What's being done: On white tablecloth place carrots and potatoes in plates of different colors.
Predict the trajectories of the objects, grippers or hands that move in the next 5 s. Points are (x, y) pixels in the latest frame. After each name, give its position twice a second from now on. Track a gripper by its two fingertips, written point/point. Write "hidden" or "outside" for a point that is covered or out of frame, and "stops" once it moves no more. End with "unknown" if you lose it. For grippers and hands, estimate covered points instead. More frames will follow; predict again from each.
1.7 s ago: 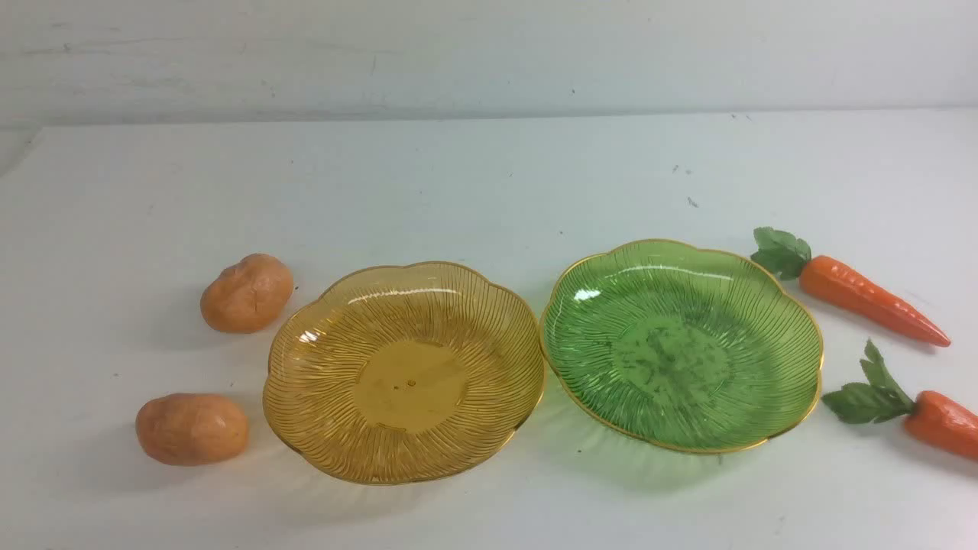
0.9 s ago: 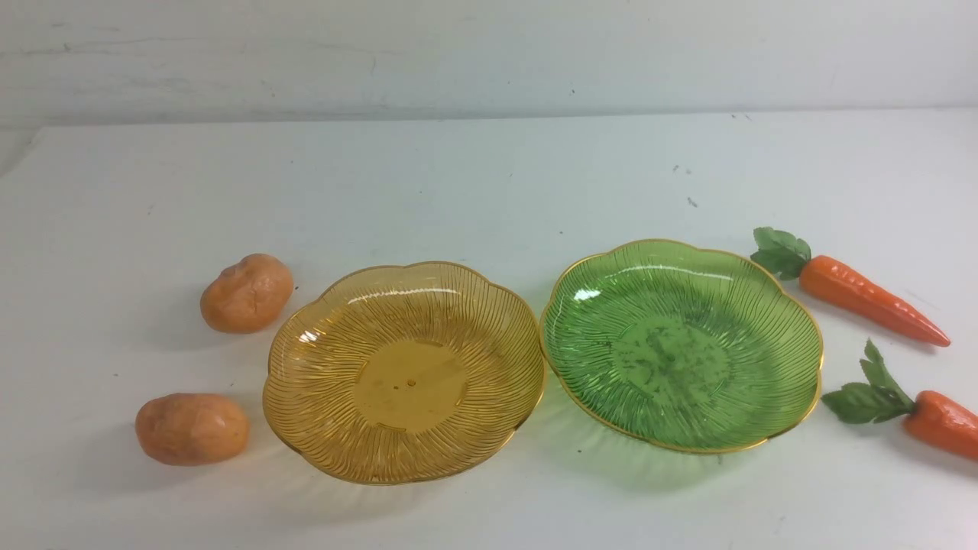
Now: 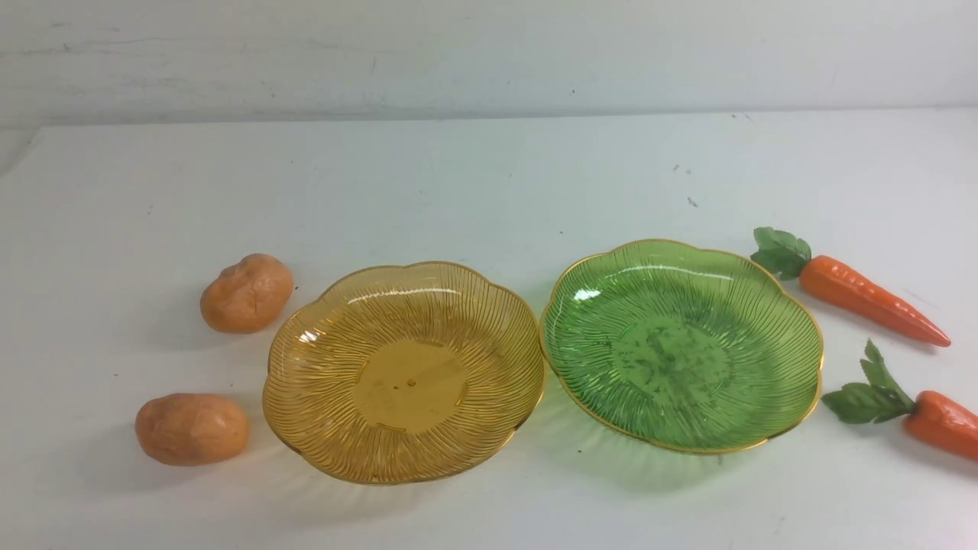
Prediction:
smooth oval potato: (193, 429) (193, 429) (193, 429) (193, 429) (193, 429) (218, 417) (281, 385) (344, 353) (350, 364) (356, 374) (328, 378)
robot's left gripper: outside (127, 529)/(127, 528) (145, 436)/(145, 436) (76, 479)/(88, 479) (119, 415)/(208, 377) (143, 451)/(219, 400) (148, 413)/(203, 388) (325, 341)/(377, 339) (338, 352)/(413, 353) (285, 218)/(310, 226) (205, 260)/(216, 263)
robot's right gripper: outside outside outside (950, 485)/(950, 485) (940, 489)/(940, 489) stops

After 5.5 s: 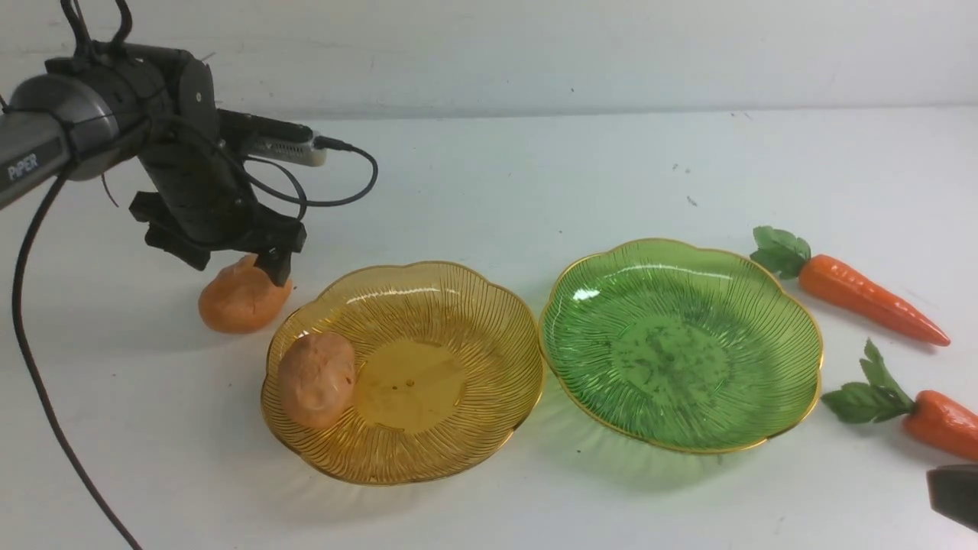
lumpy potato: (246, 295) (320, 296) (393, 297) (440, 309) (448, 336) stops
carrot with pointed leaves: (929, 417) (929, 417) (929, 417) (929, 417) (929, 417) (929, 417) (929, 417) (929, 417) (940, 376) (852, 331) (662, 336)
robot's left gripper: (218, 273)/(287, 288) (216, 265)/(261, 274) (430, 270)/(473, 278) (425, 321)/(492, 340) (351, 254)/(352, 254) (295, 350)/(295, 350) (295, 350)/(295, 350) (258, 333)/(258, 333) stops
robot's right gripper: (938, 493)/(938, 492) (938, 487)/(938, 487) (938, 481)/(939, 481) (938, 480)/(939, 480) (951, 539)/(952, 539) outside outside outside (767, 270)/(800, 267) (707, 297)/(758, 278) (856, 280)/(882, 275)

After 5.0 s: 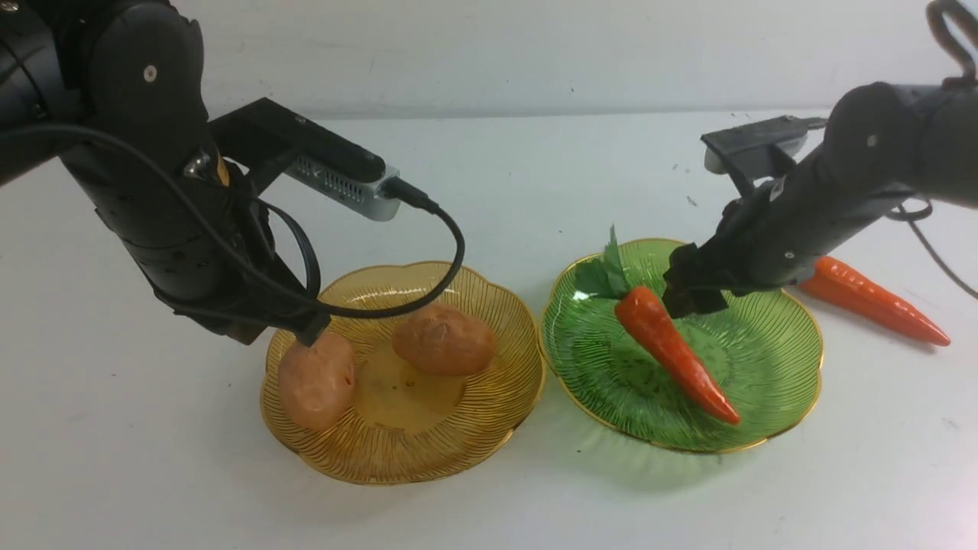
carrot with pointed leaves: (662, 336) (671, 357) stops
carrot with rounded leaves: (848, 287) (848, 287) (848, 287) (830, 256) (790, 171) (748, 237) (706, 304) (689, 330) stops
robot's left gripper: (256, 331)/(256, 331) (253, 330)/(253, 330) (253, 330)/(253, 330) (254, 331)/(254, 331) (263, 335)/(263, 335) (263, 335)/(263, 335) (262, 335)/(262, 335) (262, 335)/(262, 335) (255, 327)/(255, 327) (99, 313)/(99, 313) (137, 355)/(137, 355)
robot's right gripper: (856, 280)/(882, 275) (824, 322)/(879, 306) (832, 205)/(860, 205) (692, 307)/(738, 293) (764, 239)/(787, 236) outside outside outside outside stops

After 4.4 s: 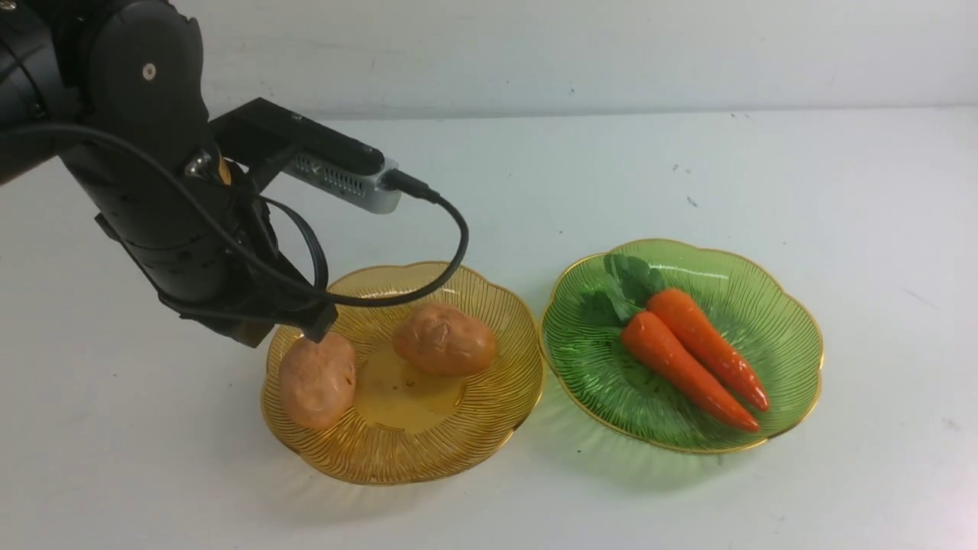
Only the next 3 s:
robot's left gripper: (155, 280)/(155, 280) (139, 345)/(139, 345) (136, 410)/(136, 410) (65, 526)/(65, 526) outside outside outside

